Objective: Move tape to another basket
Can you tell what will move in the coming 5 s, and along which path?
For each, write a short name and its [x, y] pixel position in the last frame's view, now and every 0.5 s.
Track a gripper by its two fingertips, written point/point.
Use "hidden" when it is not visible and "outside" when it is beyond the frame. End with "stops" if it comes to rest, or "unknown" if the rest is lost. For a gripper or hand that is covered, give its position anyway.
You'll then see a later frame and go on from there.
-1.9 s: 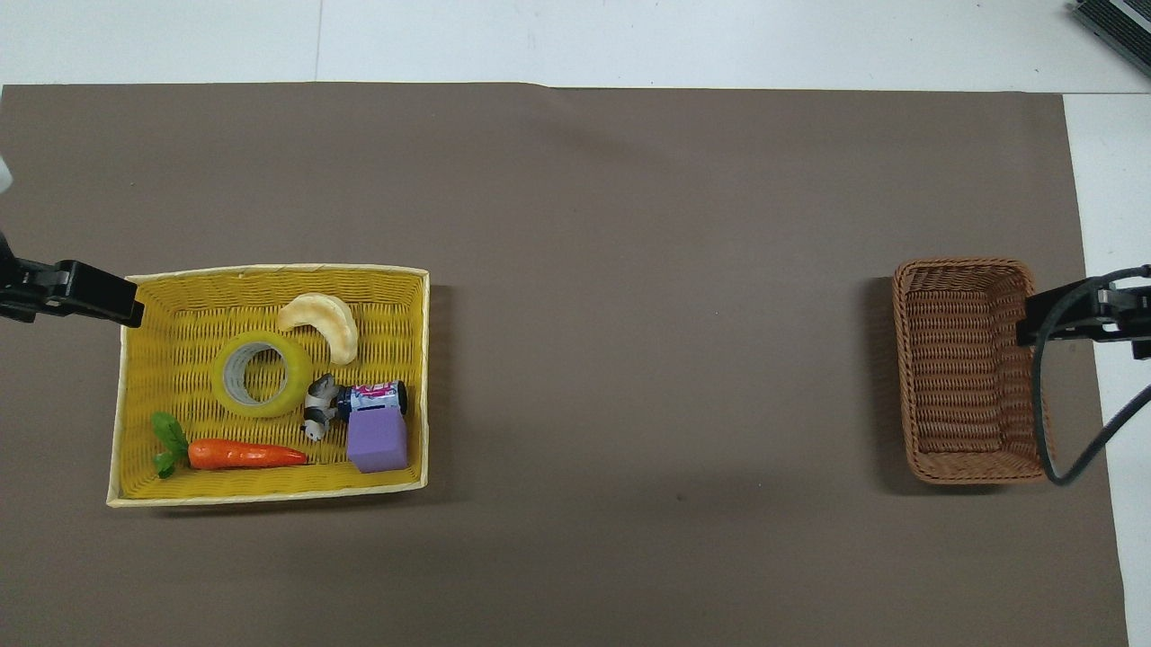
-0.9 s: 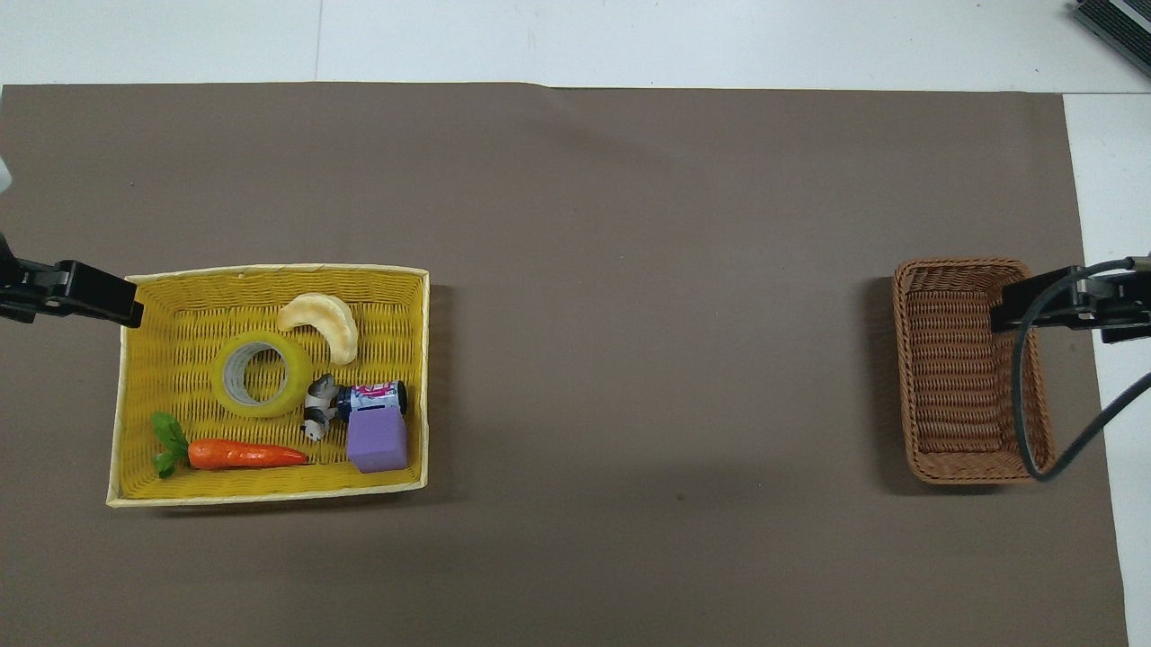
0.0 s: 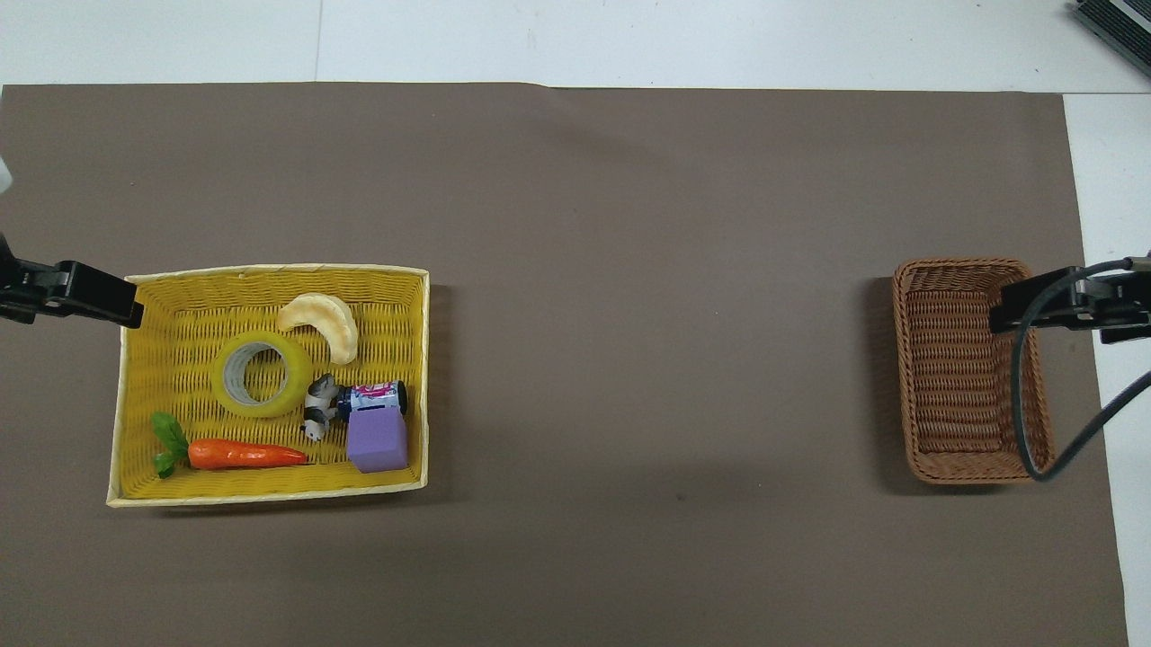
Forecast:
robot's left gripper: [131, 315]/[30, 312] [131, 315]/[30, 312] [131, 316]/[30, 312] [131, 316]/[30, 313] [130, 316]/[29, 313] [128, 317]/[27, 314] [125, 318]/[25, 315] [102, 317]/[1, 318] [93, 320]/outside [161, 333]/[82, 327] [208, 350]/[139, 341]

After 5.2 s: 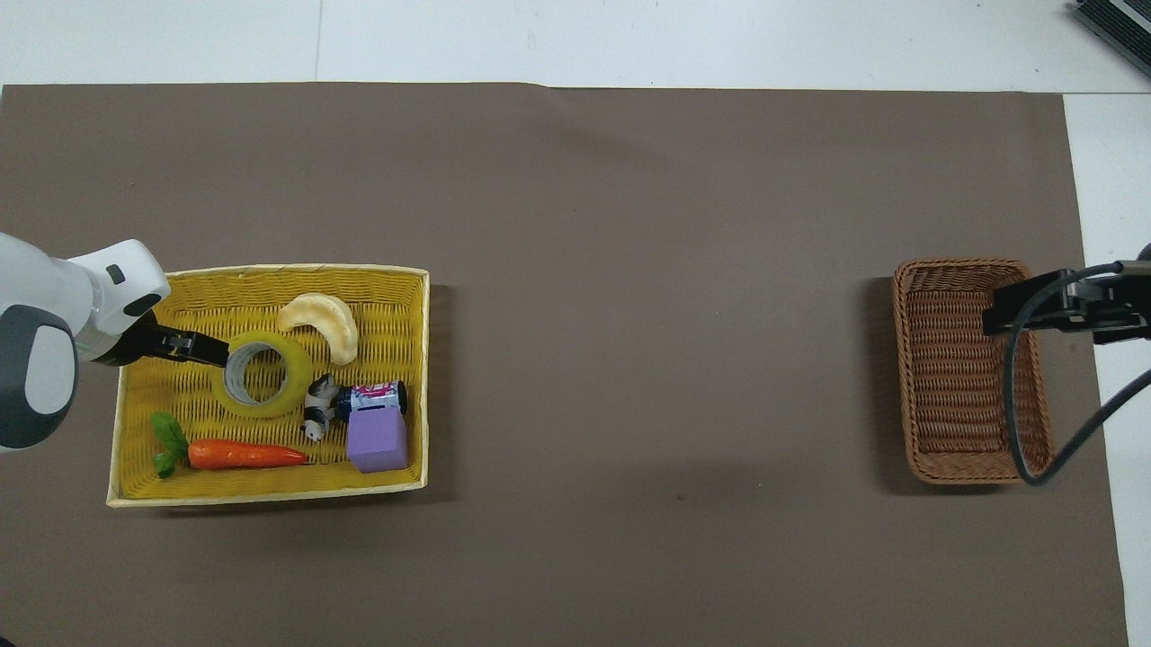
yellow tape roll: [261, 374] [261, 374] [261, 374] [250, 371] [234, 364] [265, 337] [416, 347] [554, 354] [657, 378] [721, 410] [739, 401]
robot's left gripper: [219, 357]/[152, 348] [235, 367]/[177, 361] [248, 376]/[200, 378] [231, 394]/[215, 395] [202, 367]/[185, 369] [241, 345]/[224, 349] [386, 359]/[369, 366] [534, 365]/[517, 372] [646, 396]/[629, 402] [692, 417]/[675, 422] [710, 407]/[694, 413]
robot's right gripper: [1093, 330]/[990, 322] [1093, 330]/[990, 322] [1093, 330]/[990, 322] [1093, 330]/[990, 322] [1093, 330]/[989, 322] [1053, 333]/[959, 325] [953, 329]/[879, 314] [854, 333]/[799, 307] [781, 344]/[732, 311] [775, 361]/[726, 327] [787, 400]/[738, 371]

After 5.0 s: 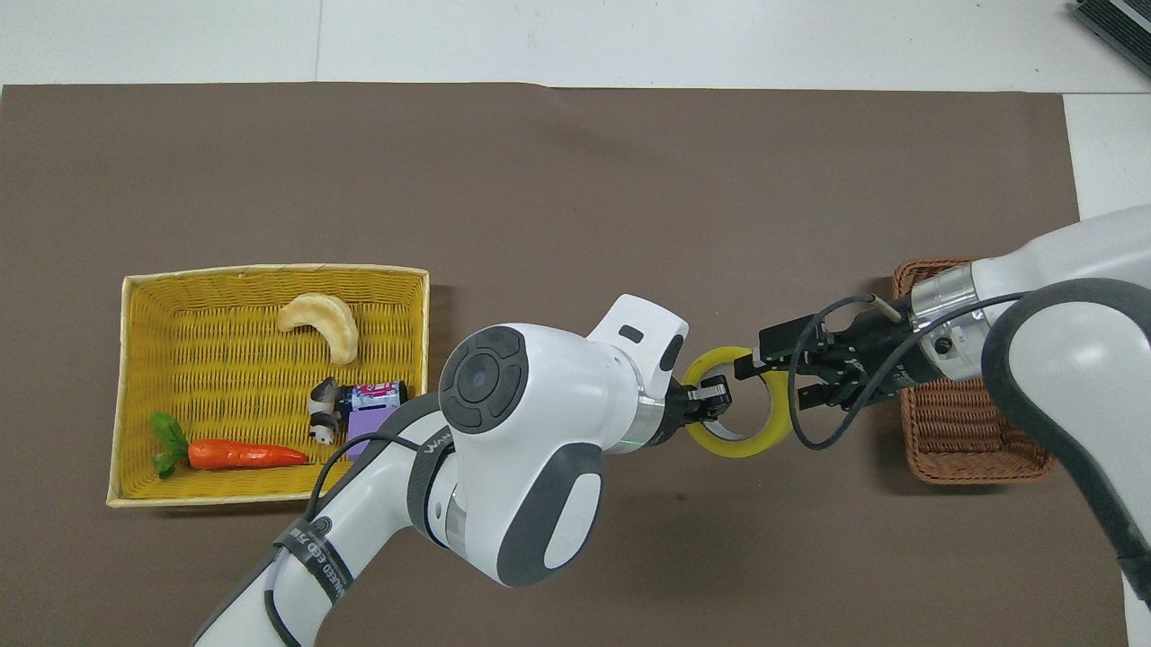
yellow tape roll: [739, 401] [755, 380] [769, 379] [771, 376] [772, 377] [840, 366] [940, 336] [974, 328] [976, 351] [972, 370] [975, 374]
robot's left gripper: [710, 407]/[694, 413] [731, 387]/[714, 394] [741, 388]/[724, 395] [766, 377]/[719, 395] [727, 348]/[656, 385] [572, 302]/[505, 347] [428, 285]/[358, 324] [284, 285]/[204, 304] [198, 298]/[108, 305] [155, 299]/[55, 304] [130, 303]/[28, 311]
robot's right gripper: [787, 400]/[738, 371] [800, 400]/[752, 373] [786, 397]/[760, 384] [781, 396]/[768, 389] [776, 391]/[776, 391] [836, 381]/[836, 381] [956, 354]/[956, 354] [980, 334]/[980, 334] [982, 359]/[982, 359] [979, 380]/[975, 379] [1016, 364]/[975, 356]

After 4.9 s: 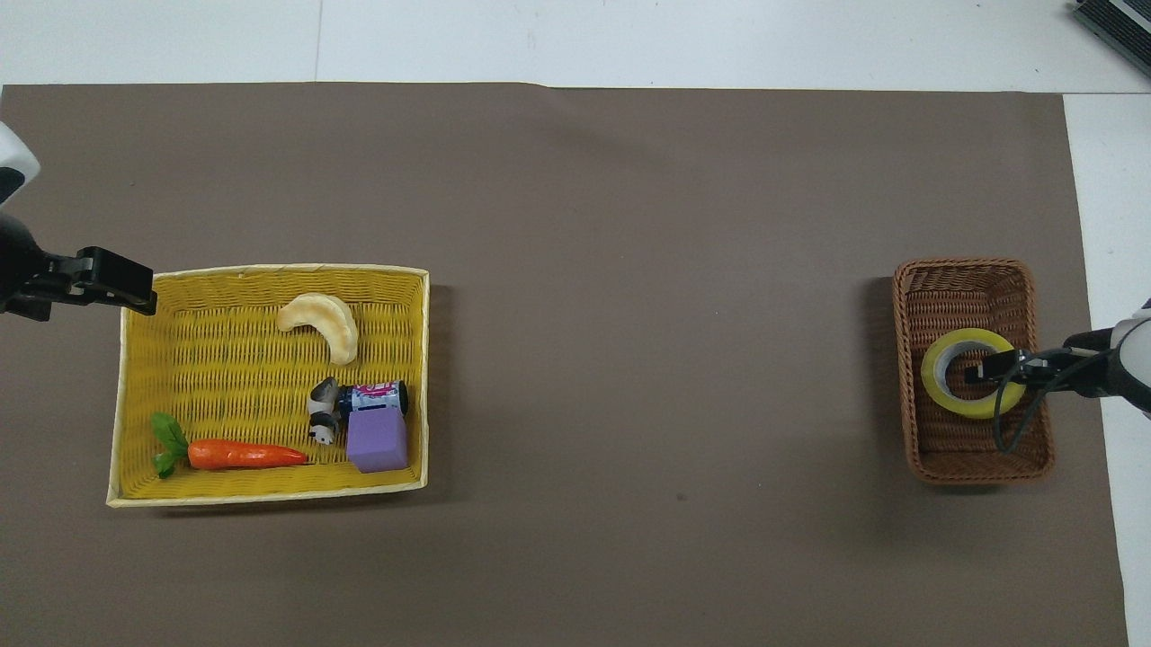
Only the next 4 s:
robot's left gripper: [144, 303]/[42, 309] [110, 299]/[5, 308] [96, 296]/outside [96, 307]/outside [85, 307]/outside [84, 307]/outside [69, 307]/outside stops
robot's right gripper: [997, 380]/[967, 374] [1065, 321]/[1009, 314] [1074, 308]/[994, 301] outside/[1053, 326] outside/[1065, 349] outside/[1088, 350] stops

